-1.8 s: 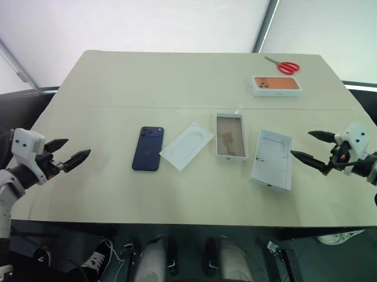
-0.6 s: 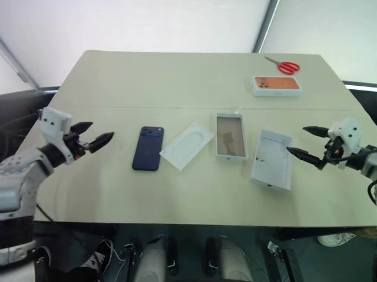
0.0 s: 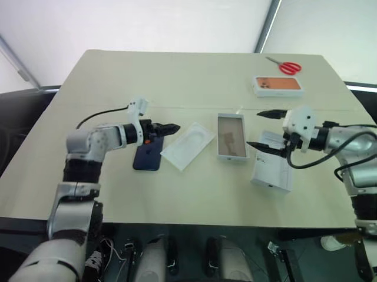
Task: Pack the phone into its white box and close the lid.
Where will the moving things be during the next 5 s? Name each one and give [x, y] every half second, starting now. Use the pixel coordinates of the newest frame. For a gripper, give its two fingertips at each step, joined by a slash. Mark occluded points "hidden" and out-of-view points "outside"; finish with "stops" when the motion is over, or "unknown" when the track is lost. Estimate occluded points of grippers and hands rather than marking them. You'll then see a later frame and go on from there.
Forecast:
white insert tray: [187, 146] [187, 146] [191, 149] [189, 146] [182, 131] [180, 118] [185, 111] [202, 115] [212, 135] [214, 141] [213, 143]
white box base with brown interior: [231, 137] [231, 137] [233, 137] [234, 137] [234, 137] [228, 138] [219, 141] [214, 145] stops
left gripper: [180, 127]/[164, 126] [191, 135]/[180, 135] [193, 140]/[187, 140] [186, 137]/[183, 138] [177, 125]/[174, 126] [173, 112]/[171, 114] [176, 106]/[174, 108] [192, 109]/[190, 112] [204, 129]/[202, 130] [212, 128]/[208, 131] [206, 121]/[202, 125]
right gripper: [246, 142]/[256, 114] [245, 144]/[256, 117] [245, 144]/[256, 117] [242, 143]/[254, 115] [232, 154]/[239, 133] [221, 160]/[223, 150] [210, 164]/[211, 153] [225, 166]/[229, 142] [242, 157]/[250, 135] [241, 155]/[250, 132] [231, 141]/[242, 119]

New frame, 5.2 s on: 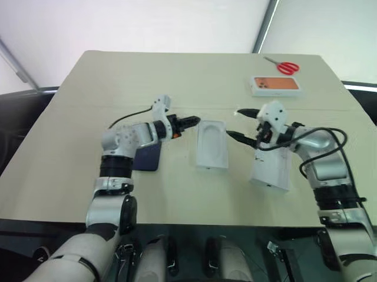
dark blue phone: [147, 149] [147, 149] [147, 149] [146, 149] [148, 148] [147, 147] [147, 146] [143, 147] [145, 145] [144, 138] [149, 138]
white insert tray: [212, 143] [213, 143] [209, 144] [207, 144] [210, 144] [209, 145] [207, 145] [203, 145] [204, 145] [207, 144] [208, 144]
white box base with brown interior: [212, 145] [213, 145] [209, 146] [207, 146] [210, 146] [209, 146] [207, 147] [203, 147] [204, 146] [207, 146] [208, 146]
left gripper: [200, 119]/[196, 123] [169, 118]/[166, 122] [155, 119]/[152, 124] [136, 132]/[132, 137] [140, 143]/[136, 147] [146, 143]/[141, 149] [153, 144]/[146, 151] [150, 146]/[144, 151] [151, 147]/[147, 150] [150, 139]/[147, 142] [155, 140]/[152, 142]
right gripper: [226, 132]/[237, 111] [206, 134]/[208, 132] [197, 147]/[199, 145] [180, 137]/[182, 135] [165, 152]/[166, 150] [163, 151]/[164, 150] [161, 151]/[162, 149] [160, 151]/[161, 149] [161, 149]/[163, 147] [189, 164]/[194, 140] [200, 171]/[202, 156]

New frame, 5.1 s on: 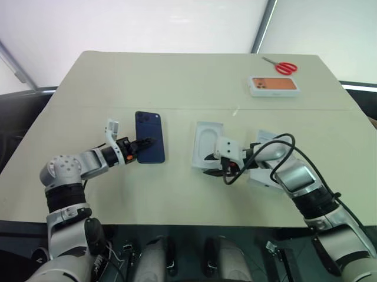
dark blue phone: [150, 137] [152, 131] [160, 126] [177, 128] [191, 133] [195, 140] [198, 141] [196, 143] [199, 143] [208, 144] [235, 149]
white insert tray: [208, 144] [200, 143] [193, 143] [195, 143] [194, 143] [195, 143] [196, 143] [196, 143] hidden hidden hidden
white box base with brown interior: [208, 146] [200, 145] [193, 144] [195, 145] [194, 145] [195, 145] [196, 145] [196, 145] [199, 145] [209, 146] [235, 150]
white box lid with blue phone picture: [269, 159] [267, 158] [266, 158] [270, 160] [269, 160] [269, 160] [269, 160] [269, 160] [272, 161] [276, 162] [283, 166]
left gripper: [156, 140]/[153, 142] [158, 134]/[154, 136] [165, 129]/[162, 131] [182, 131]/[179, 133] [197, 134]/[194, 136] [204, 134]/[197, 139] [197, 133]/[189, 139] [185, 135]/[181, 138] [186, 141]/[183, 144] [193, 147]/[191, 149] [219, 152]/[217, 154]
right gripper: [203, 172]/[204, 159] [194, 172]/[196, 160] [189, 167]/[191, 155] [204, 159]/[208, 138] [215, 146]/[222, 127] [212, 143]/[220, 124] [209, 140]/[217, 121] [209, 142]/[215, 125] [214, 147]/[217, 137] [224, 151]/[225, 149] [251, 155]/[252, 153]

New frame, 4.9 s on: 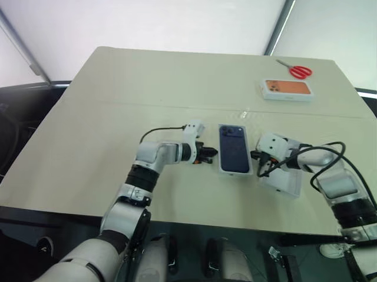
white box lid with blue phone picture: [282, 166] [288, 167] [296, 169] [305, 167] [306, 167] [303, 164] [302, 164] [290, 157] [231, 101] [200, 127] [210, 134]
left gripper: [218, 152]/[216, 154] [223, 152]/[221, 154] [200, 146]/[197, 148] [184, 138]/[180, 142] [183, 146]/[171, 127] [179, 152]/[171, 128] [184, 157]/[176, 133] [184, 152]/[174, 128] [183, 140]/[170, 122] [178, 125]/[176, 125] [198, 135]/[196, 134]
right gripper: [250, 155]/[251, 153] [255, 157]/[256, 155] [260, 163]/[261, 160] [265, 159]/[269, 151] [273, 151]/[292, 142] [274, 166]/[283, 166] [269, 163]/[273, 164] [271, 157]/[273, 159] [223, 97]/[226, 99] [193, 124]/[196, 126] [203, 123]/[206, 125]

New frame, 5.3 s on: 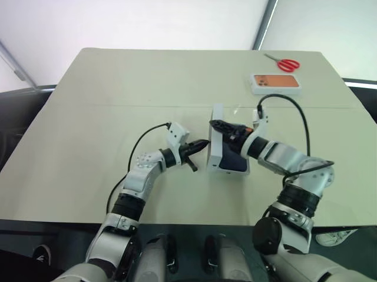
white box lid with blue phone picture: [216, 139] [227, 140] [232, 145] [235, 147] [238, 147] [242, 146] [243, 145] [242, 146] [241, 148] [236, 149] [236, 149]
left gripper: [210, 142]/[208, 140] [215, 140]/[213, 139] [217, 136]/[215, 135] [217, 145]/[215, 143] [219, 148]/[217, 147] [225, 143]/[223, 142] [224, 141]/[222, 139] [221, 131]/[219, 130] [231, 134]/[229, 133] [224, 154]/[223, 153] [176, 146]/[167, 133]
right gripper: [209, 122]/[213, 125] [254, 113]/[259, 120] [250, 133]/[268, 116] [254, 138]/[260, 132] [256, 142]/[257, 141] [259, 144]/[260, 143] [259, 147]/[260, 145] [261, 135]/[263, 133] [253, 134]/[255, 132] [248, 156]/[250, 154] [251, 150]/[261, 133]

